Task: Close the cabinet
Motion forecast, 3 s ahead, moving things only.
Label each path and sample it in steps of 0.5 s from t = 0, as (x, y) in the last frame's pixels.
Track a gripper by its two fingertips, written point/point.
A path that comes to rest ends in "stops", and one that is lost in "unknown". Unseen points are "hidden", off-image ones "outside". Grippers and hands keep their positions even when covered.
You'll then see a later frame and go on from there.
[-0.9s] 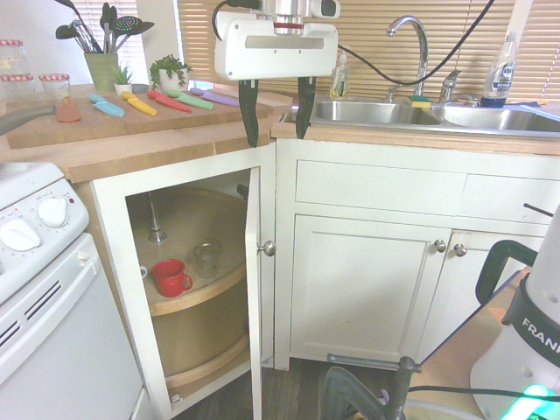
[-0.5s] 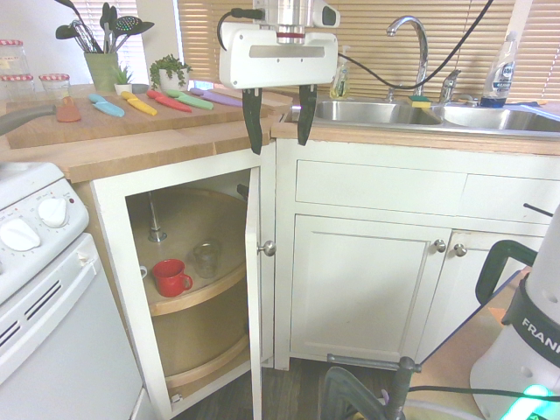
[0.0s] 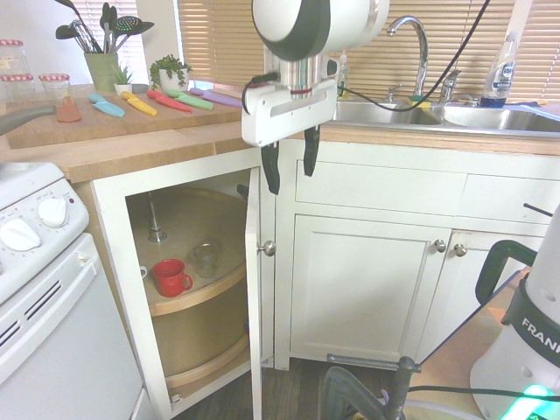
white cabinet door with metal knob: (255, 299) (255, 299) (255, 299) (255, 299) (255, 299) (237, 295) (220, 291)
robot gripper: (275, 193)/(309, 176) (277, 228)/(297, 202) (271, 232)/(291, 207) (272, 224)/(285, 208) (270, 218)/(277, 213) (244, 214)/(250, 211) (218, 211)/(223, 208)

